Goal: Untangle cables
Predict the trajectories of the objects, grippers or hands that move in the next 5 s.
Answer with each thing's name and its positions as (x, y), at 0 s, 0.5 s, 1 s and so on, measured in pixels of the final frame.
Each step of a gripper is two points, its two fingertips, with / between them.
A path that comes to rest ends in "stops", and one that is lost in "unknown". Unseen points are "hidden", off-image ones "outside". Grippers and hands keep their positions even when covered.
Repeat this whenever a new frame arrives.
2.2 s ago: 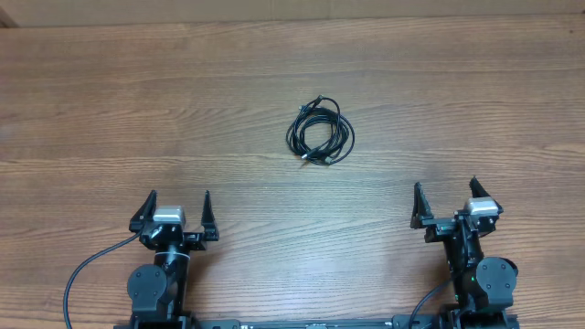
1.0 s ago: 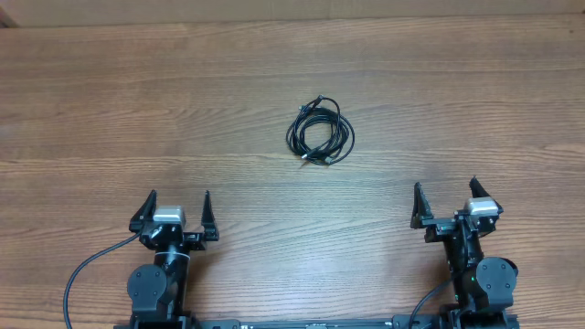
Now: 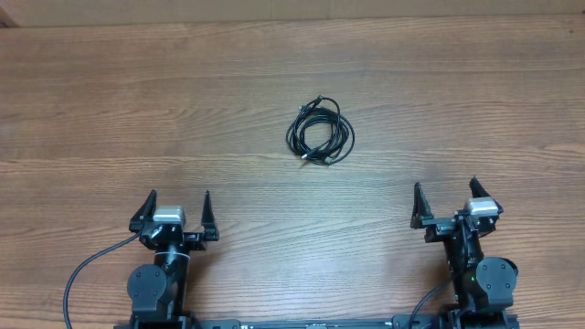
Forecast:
robot's left gripper: (156, 192)/(206, 193) (156, 192)/(206, 193) (156, 192)/(206, 193) (190, 190)/(231, 200) (206, 206)/(236, 264) (191, 224)/(239, 271) (214, 199)/(250, 218) (211, 217)/(248, 223) (236, 173)/(283, 167) (259, 150)/(309, 146) (279, 168)/(324, 163)

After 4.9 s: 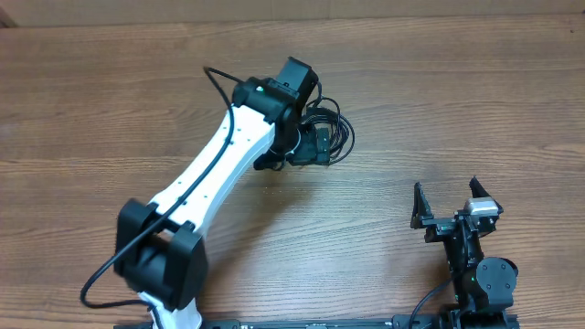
robot's left gripper: (278, 164)/(323, 160) (280, 172)/(324, 166) (279, 176)/(324, 171) (299, 158)/(340, 145) (268, 142)/(308, 124) (260, 142)/(301, 124) stops
robot's right gripper: (420, 186)/(471, 180) (420, 186)/(471, 180) (420, 186)/(471, 180) (420, 186)/(471, 180) (420, 186)/(471, 180) (420, 186)/(471, 180) (400, 195)/(446, 178) (381, 242)/(415, 193) (442, 187)/(509, 155) (386, 154)/(421, 144) (391, 134)/(433, 149)

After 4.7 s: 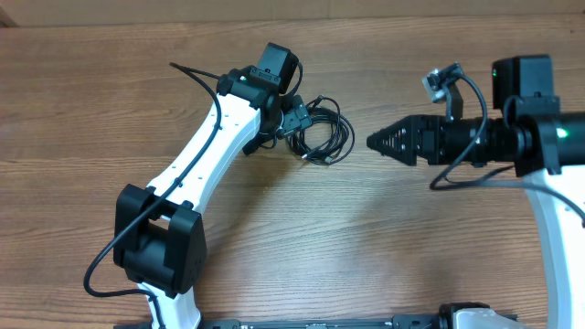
robot's left gripper: (259, 142)/(299, 124) (259, 142)/(299, 124) (258, 148)/(298, 131) (230, 155)/(270, 137) (220, 158)/(261, 141) (220, 157)/(261, 141) (220, 157)/(261, 141) (256, 165)/(300, 157) (260, 159)/(304, 154) (270, 153)/(313, 155) (270, 152)/(313, 154)
robot's right gripper: (373, 144)/(395, 142) (392, 120)/(434, 137) (370, 121)/(408, 140) (347, 116)/(384, 132) (335, 122)/(366, 136) (332, 110)/(358, 119) (331, 118)/(356, 127) (326, 120)/(346, 126) (323, 123)/(338, 127) (331, 128)/(332, 128) (335, 132)/(335, 132)

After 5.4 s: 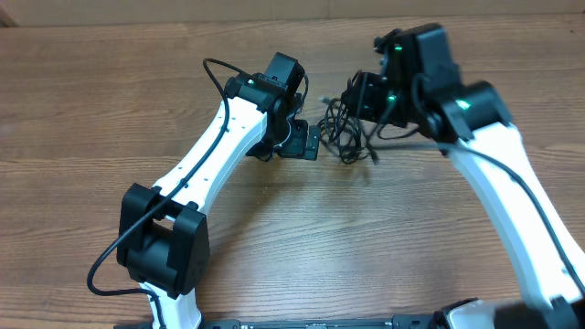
black cable with silver plug: (344, 124) (345, 137) (340, 143) (336, 150) (329, 155) (322, 160) (319, 163) (321, 159) (323, 154) (323, 156) (315, 161)
thin black cable: (346, 133) (343, 155) (338, 160) (336, 162) (332, 163) (328, 164) (325, 164) (323, 164) (321, 163) (325, 164) (326, 164)
robot's left gripper: (270, 152)/(313, 154) (279, 160)/(321, 159) (278, 160)/(320, 158) (259, 154)/(303, 151) (241, 147)/(285, 144) (261, 158)/(304, 156) (257, 185)/(299, 184) (252, 185)/(294, 179) stops
robot's right gripper: (346, 100)/(346, 100) (350, 104)/(350, 104) (350, 110)/(350, 110) (354, 132)/(354, 132) (343, 141)/(343, 141) (341, 141)/(341, 141) (339, 139)/(339, 139) (329, 134)/(329, 134) (340, 119)/(340, 119) (348, 124)/(348, 124) (320, 123)/(320, 123)

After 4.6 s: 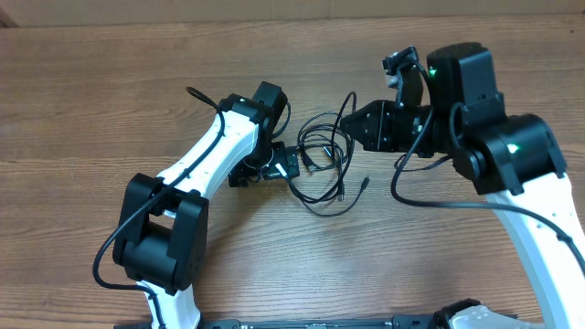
black cable with silver plug: (323, 156) (313, 162) (321, 171) (317, 175) (315, 177) (313, 181) (310, 182) (308, 180) (308, 177) (304, 178) (301, 178)
robot's left gripper: (248, 184)/(290, 177) (251, 185)/(292, 177) (255, 179)/(298, 174) (266, 148)/(310, 138) (280, 131)/(316, 120) (272, 132)/(306, 119) (263, 132)/(295, 106) (281, 146)/(301, 127) (292, 142)/(302, 132) (290, 137)/(290, 137) (282, 142)/(282, 142)
robot's right gripper: (345, 126)/(345, 126) (320, 126)/(320, 126) (340, 134)/(341, 134) (329, 139)/(329, 139) (316, 146)/(316, 146) (311, 149)/(311, 149) (295, 163)/(295, 163) (286, 164)/(286, 164) (288, 162)/(288, 162) (281, 171)/(300, 160) (316, 134)/(358, 144)

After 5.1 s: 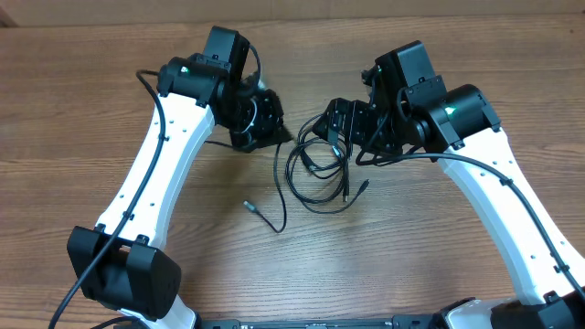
black cable with silver plug: (300, 178) (298, 169) (295, 162) (292, 163) (293, 166) (282, 175) (271, 183) (264, 182) (258, 200) stops
thin black cable: (326, 164) (322, 163) (317, 162) (315, 162) (318, 163) (329, 166) (338, 168) stops
robot's left gripper: (291, 136)/(291, 136) (305, 119)/(305, 119) (291, 111)/(291, 111) (290, 110)/(290, 110) (296, 115)/(296, 114) (274, 132)/(274, 132) (187, 154)/(187, 154) (160, 161)/(161, 159) (157, 169)/(177, 152) (182, 168)/(212, 153) (191, 170)/(222, 157)
robot's right gripper: (319, 132)/(362, 143) (340, 150)/(383, 166) (328, 157)/(368, 169) (312, 167)/(343, 172) (314, 168)/(337, 172) (350, 168)/(367, 173) (364, 167)/(383, 174) (351, 163)/(377, 174) (334, 163)/(361, 174) (333, 165)/(352, 173) (311, 176)/(327, 181)

